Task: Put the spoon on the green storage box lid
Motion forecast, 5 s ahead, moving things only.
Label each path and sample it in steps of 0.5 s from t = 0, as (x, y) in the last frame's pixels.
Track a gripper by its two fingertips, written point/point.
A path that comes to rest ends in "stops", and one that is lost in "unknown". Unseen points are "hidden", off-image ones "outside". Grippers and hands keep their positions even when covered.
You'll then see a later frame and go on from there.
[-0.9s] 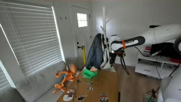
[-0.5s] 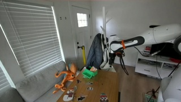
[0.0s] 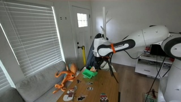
gripper: (100, 67)/(97, 71) (88, 73)/(86, 78) (87, 73)/(86, 78) (85, 74)/(81, 81) (82, 81)/(75, 87) (80, 86)/(72, 92) (82, 86)/(74, 90) (80, 88)/(73, 90) (78, 89)/(72, 91) (76, 91)/(73, 92) (74, 91)/(74, 91)

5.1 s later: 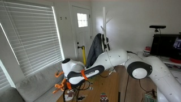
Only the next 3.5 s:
metal spoon: (74, 93) (77, 86) (82, 84) (87, 79) (91, 73) (89, 72) (88, 73) (88, 73)
gripper: (75, 91)/(74, 91) (78, 84)/(77, 84) (81, 82)/(80, 82) (88, 74)/(88, 74) (92, 70)/(91, 71) (90, 71)/(90, 71) (90, 71)/(88, 72) (88, 68)/(83, 70)

